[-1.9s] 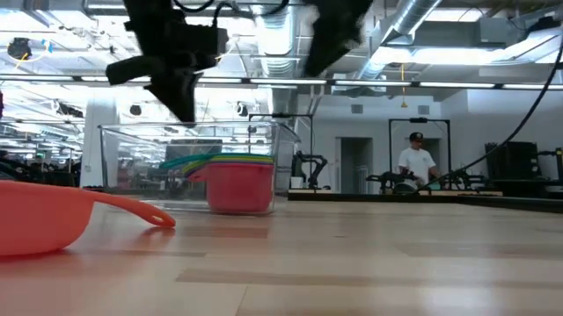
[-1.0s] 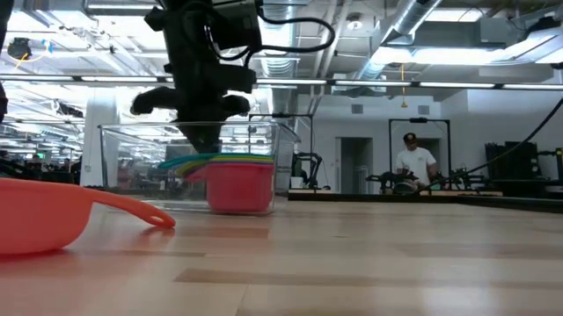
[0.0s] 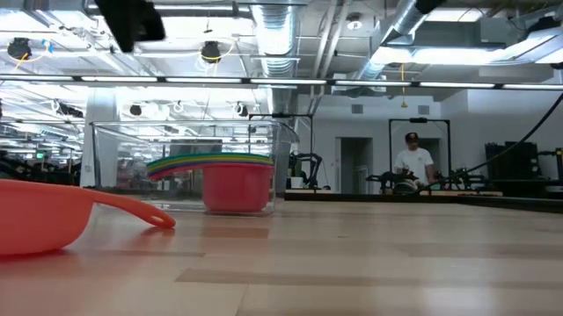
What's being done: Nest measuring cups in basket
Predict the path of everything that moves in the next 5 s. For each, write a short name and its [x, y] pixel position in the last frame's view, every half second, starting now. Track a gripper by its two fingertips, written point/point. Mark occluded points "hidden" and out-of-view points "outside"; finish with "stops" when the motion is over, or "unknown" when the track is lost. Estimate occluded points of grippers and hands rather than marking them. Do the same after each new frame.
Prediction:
robot's left gripper: [131, 53]/[131, 53] [127, 91]/[127, 91] [157, 117]/[157, 117] [148, 142]/[148, 142] [134, 145]/[134, 145] [139, 129]/[139, 129] outside outside outside outside outside
robot's right gripper: [415, 9]/[419, 13] [426, 22]/[429, 23] [432, 14]/[433, 16] [434, 13]/[435, 14] [437, 15]/[437, 16] [435, 14]/[435, 15] [434, 14]/[435, 15] [435, 14]/[435, 15] [435, 14]/[435, 15] [434, 14]/[435, 15] [431, 12]/[432, 13]

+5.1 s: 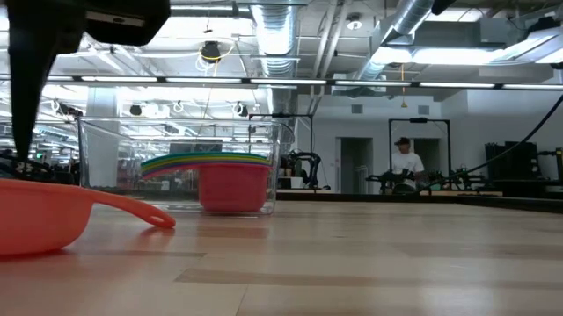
orange measuring cup: [40, 215] [40, 215] [35, 212] [158, 137] [191, 78] [223, 64] [227, 105] [226, 113] [222, 122] [218, 127] [219, 131]
robot's left gripper: [17, 157]/outside outside outside [143, 147]/[143, 147] [247, 31]/[247, 31] [260, 71]/[260, 71] [258, 119]/[258, 119] [258, 122]/[259, 122] [253, 133]/[255, 134] [248, 138]/[251, 138] [249, 138]/[252, 139]

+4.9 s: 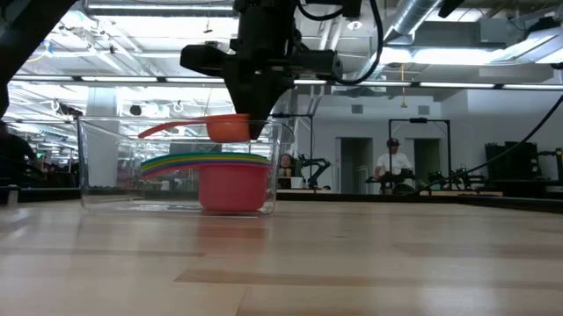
orange measuring cup: [218, 127] [225, 148] [229, 160] [229, 160] [229, 160] [229, 160] [228, 160] [227, 160] stops
robot's left gripper: [248, 138]/[250, 138] [251, 139]/[266, 140] [244, 137]/[272, 141] [243, 132]/[249, 136] [200, 80]/[200, 80] [202, 140]/[202, 140] [211, 156]/[211, 156] [203, 170]/[203, 170] [186, 162]/[186, 162] [138, 69]/[138, 69] outside
robot's right gripper: [440, 16]/[438, 16] [440, 16]/[438, 16] [439, 16]/[438, 16] [439, 16]/[438, 16] [443, 17]/[441, 18] [440, 17]/[439, 18] [441, 16]/[439, 18] [442, 17]/[440, 18] [442, 17]/[441, 19] [442, 17]/[440, 18] [425, 13]/[428, 17]

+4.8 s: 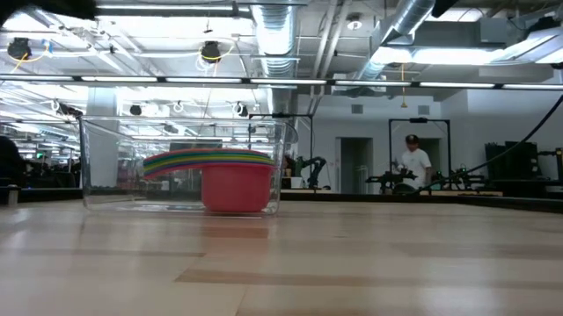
purple measuring cup: hidden hidden hidden hidden hidden hidden hidden hidden [176, 73] [200, 98] [223, 123]
robot's left gripper: outside outside outside outside outside outside outside outside [133, 76]/[133, 76] [254, 83]/[254, 83] [252, 123]/[252, 123]
robot's right gripper: [432, 15]/[432, 17] [420, 9]/[423, 15] [434, 36]/[435, 41] [444, 39]/[445, 44] [463, 34]/[464, 40] [484, 25]/[485, 32] [496, 19]/[496, 27] [496, 19]/[496, 27] [486, 28]/[487, 34] [487, 37]/[485, 40] [489, 38]/[486, 41]

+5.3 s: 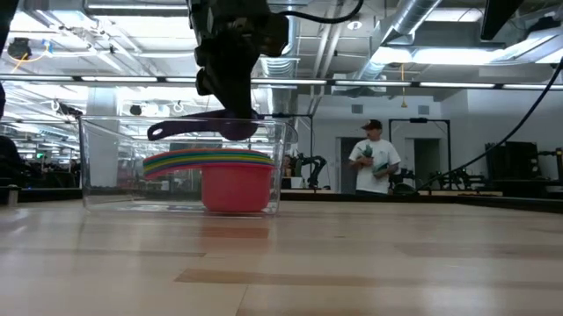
purple measuring cup: [218, 125] [217, 155] stops
robot's left gripper: [246, 125]/[247, 124] [245, 125]/[247, 123] [221, 98]/[222, 94] [119, 16]/[115, 3] outside outside outside [131, 27]/[126, 20] [123, 22]/[117, 15] [134, 42]/[130, 36] [127, 48]/[121, 43]
robot's right gripper: [489, 38]/[487, 41] [490, 38]/[487, 41] [494, 37]/[492, 41] outside/[477, 1] outside outside outside/[390, 1] [438, 17]/[427, 30] [455, 37]/[443, 49] [446, 63]/[438, 72] [447, 79]/[439, 89]

